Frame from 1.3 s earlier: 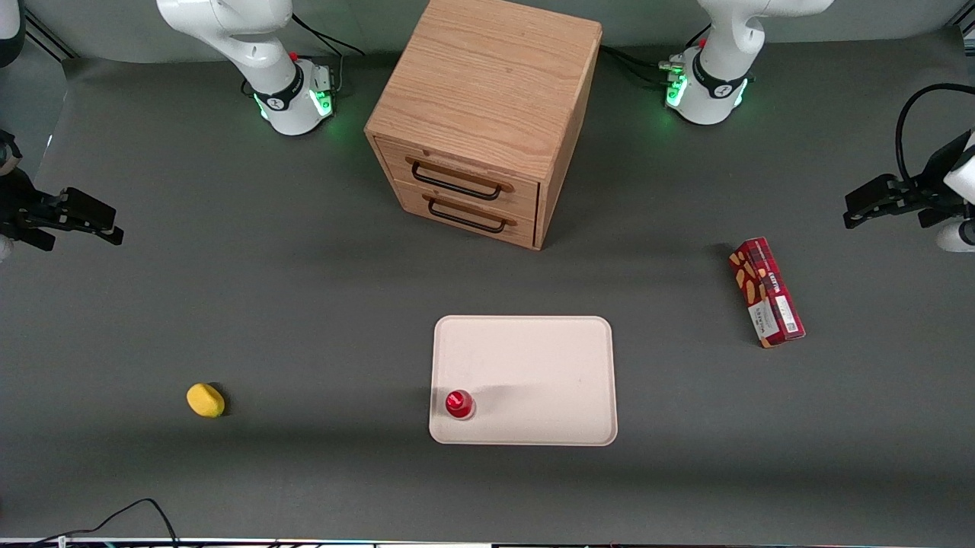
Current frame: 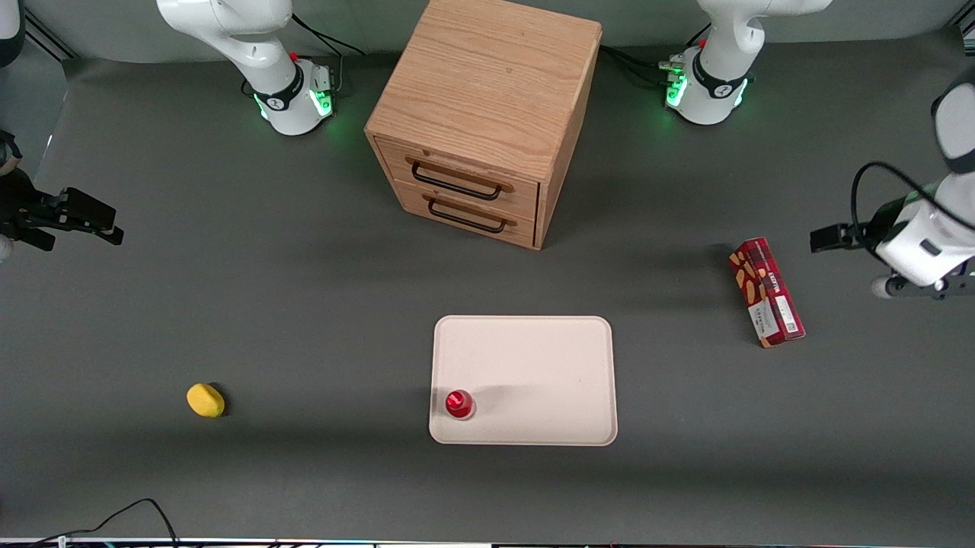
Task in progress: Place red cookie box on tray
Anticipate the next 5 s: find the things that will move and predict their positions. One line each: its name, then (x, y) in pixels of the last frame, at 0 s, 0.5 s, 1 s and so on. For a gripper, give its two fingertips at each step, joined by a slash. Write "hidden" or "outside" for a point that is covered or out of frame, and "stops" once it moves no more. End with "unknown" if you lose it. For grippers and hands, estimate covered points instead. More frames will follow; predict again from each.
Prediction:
red cookie box: (766, 292) (766, 292) (766, 292) (766, 292) (763, 290) (769, 267) (784, 225) (754, 202) (637, 232) (557, 293) (557, 327)
gripper: (814, 248)/(871, 245) (785, 286)/(831, 278) (765, 304)/(806, 293) (756, 311)/(793, 301) (760, 307)/(774, 303) (759, 291)/(773, 288) (790, 237)/(807, 234) (754, 218)/(773, 214) (632, 252)/(649, 245) (559, 318)/(574, 312) (549, 356)/(564, 350)

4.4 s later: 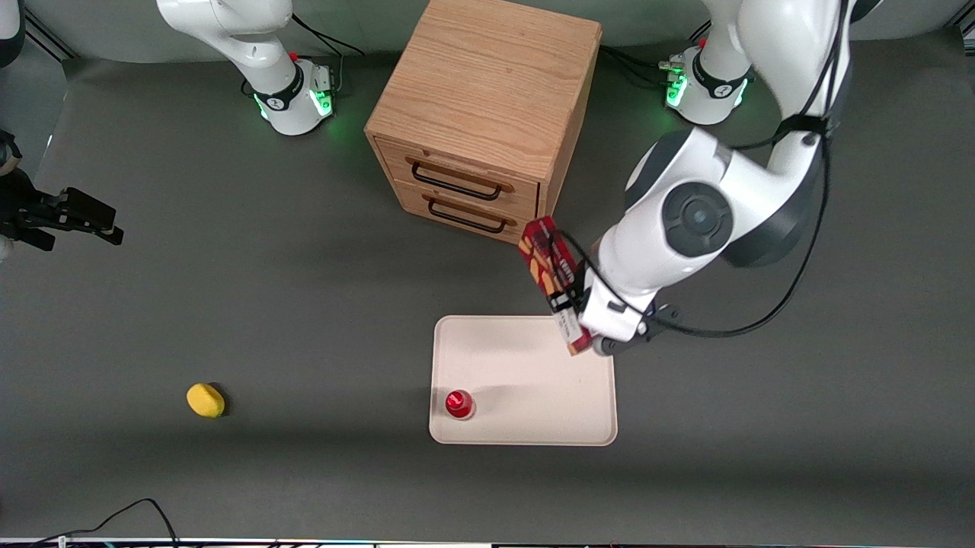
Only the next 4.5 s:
red cookie box: (558, 285) (557, 319) (559, 347) (570, 356) (573, 360) (579, 366) stops
gripper: (562, 305)/(577, 298) (549, 351)/(564, 346) (558, 364)/(572, 359) (571, 371)/(583, 364) (574, 375)/(586, 368) (581, 381)/(594, 375) (578, 390)/(600, 378) (580, 377)/(621, 358) (660, 317)/(715, 305) (789, 227)/(855, 224)

